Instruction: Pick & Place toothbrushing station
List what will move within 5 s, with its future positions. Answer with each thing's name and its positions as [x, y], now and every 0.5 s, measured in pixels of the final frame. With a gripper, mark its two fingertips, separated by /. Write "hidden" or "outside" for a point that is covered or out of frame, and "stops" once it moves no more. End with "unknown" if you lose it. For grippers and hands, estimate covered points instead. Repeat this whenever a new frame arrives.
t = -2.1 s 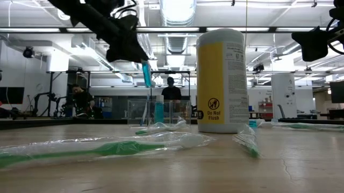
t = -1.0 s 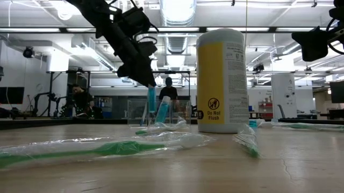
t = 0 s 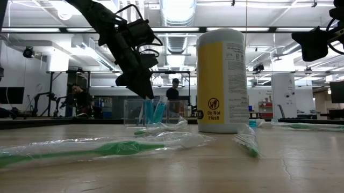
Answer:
blue mouthwash bottle: [149, 109] [149, 110] [148, 110] [148, 110] [148, 110] [148, 110] [148, 110] [148, 110] [148, 110] [146, 110] [141, 111]
blue mouthwash bottle: [160, 110] [159, 110] [159, 110] [159, 110] [159, 110] [159, 110] [159, 110] [159, 110] [158, 110] [156, 110] [151, 110]
clear plastic organizer: [155, 113] [155, 113] [155, 113] [154, 113] [154, 113] [154, 113] [154, 113] [154, 113] [154, 113] [152, 113] [147, 113]
wrapped blue and white toothbrush: [144, 103] [144, 103] [143, 103] [143, 103] [143, 103] [143, 103] [143, 103] [143, 103] [142, 103] [140, 103] [135, 101]
robot's left gripper: [149, 100]/[152, 99] [147, 99]/[153, 96] [150, 76]/[155, 72] [134, 59]/[142, 54] [130, 61]/[137, 58] [116, 80]/[128, 77] [119, 94]/[130, 91] [121, 103]/[132, 100] [121, 103]/[128, 101] [120, 103]/[125, 102] [113, 104]/[118, 104]

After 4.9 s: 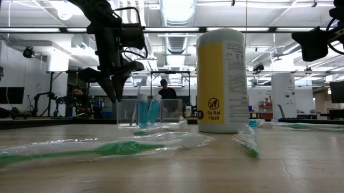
blue mouthwash bottle: [143, 111] [131, 109] [119, 108] [111, 106] [109, 108] stops
blue mouthwash bottle: [153, 110] [143, 110] [133, 109] [126, 108] [121, 109] stops
clear plastic organizer: [149, 113] [139, 112] [128, 111] [121, 111] stops
wrapped blue and white toothbrush: [137, 101] [129, 101] [121, 100] [114, 99] [112, 100] stops
robot's left gripper: [115, 104]/[120, 103] [111, 105]/[113, 104] [98, 102]/[99, 102] [91, 99]/[93, 99] [87, 103]/[89, 103] [87, 104]/[89, 104] [85, 104]/[93, 104] [87, 79]/[96, 77] [47, 69]/[60, 70] [12, 63]/[28, 64] outside/[3, 66]

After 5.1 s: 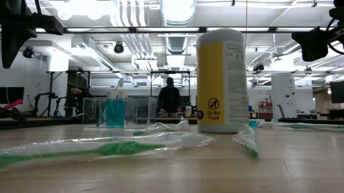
wrapped green and white toothbrush: hidden hidden hidden hidden [2, 129] [12, 116] [43, 89] [90, 66] [122, 60] [139, 67] [144, 84]
robot's left gripper: outside/[3, 68] outside outside outside outside [38, 114]/[41, 113] [85, 70]/[86, 69] [112, 42]/[113, 41] [131, 33]/[133, 33] [145, 37]/[146, 36] [147, 54]/[149, 54]

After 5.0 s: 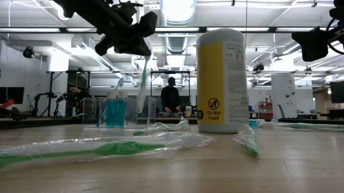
wrapped green and white toothbrush: [144, 84] [143, 95] [143, 96] [148, 98] stops
robot's left gripper: [147, 54]/[149, 54] [146, 64]/[148, 63] [146, 66]/[151, 63] [143, 52]/[150, 47] [151, 42]/[157, 36] [149, 74]/[157, 67] [141, 99]/[150, 94] [139, 102]/[151, 95] [136, 111]/[149, 104] [138, 130]/[153, 123] [137, 134]/[147, 130]

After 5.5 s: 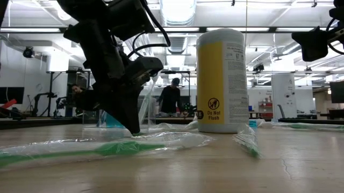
wrapped green and white toothbrush: [166, 129] [151, 129] [109, 130] [109, 130] [109, 130] [109, 130] [109, 130] [87, 132] [66, 133] [47, 134] [41, 134]
robot's left gripper: [137, 134]/[138, 134] [108, 141]/[108, 141] [38, 128]/[38, 128] [70, 121]/[71, 121] [90, 120]/[99, 117] [90, 129]/[99, 125] [77, 138]/[85, 134] [41, 145]/[41, 145] outside outside outside

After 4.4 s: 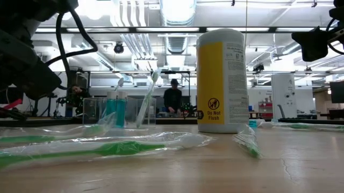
wrapped green and white toothbrush: [48, 134] [42, 134] [38, 133] [38, 133] [38, 133] [39, 133] [43, 129] [52, 128] [59, 132] stops
robot's left gripper: outside outside outside [87, 96]/[96, 91] [94, 112]/[106, 107] [92, 118]/[102, 114] [96, 118]/[96, 117] [120, 80]/[120, 80] [121, 75]/[124, 73] [110, 110]/[122, 105] [112, 127]/[123, 123]

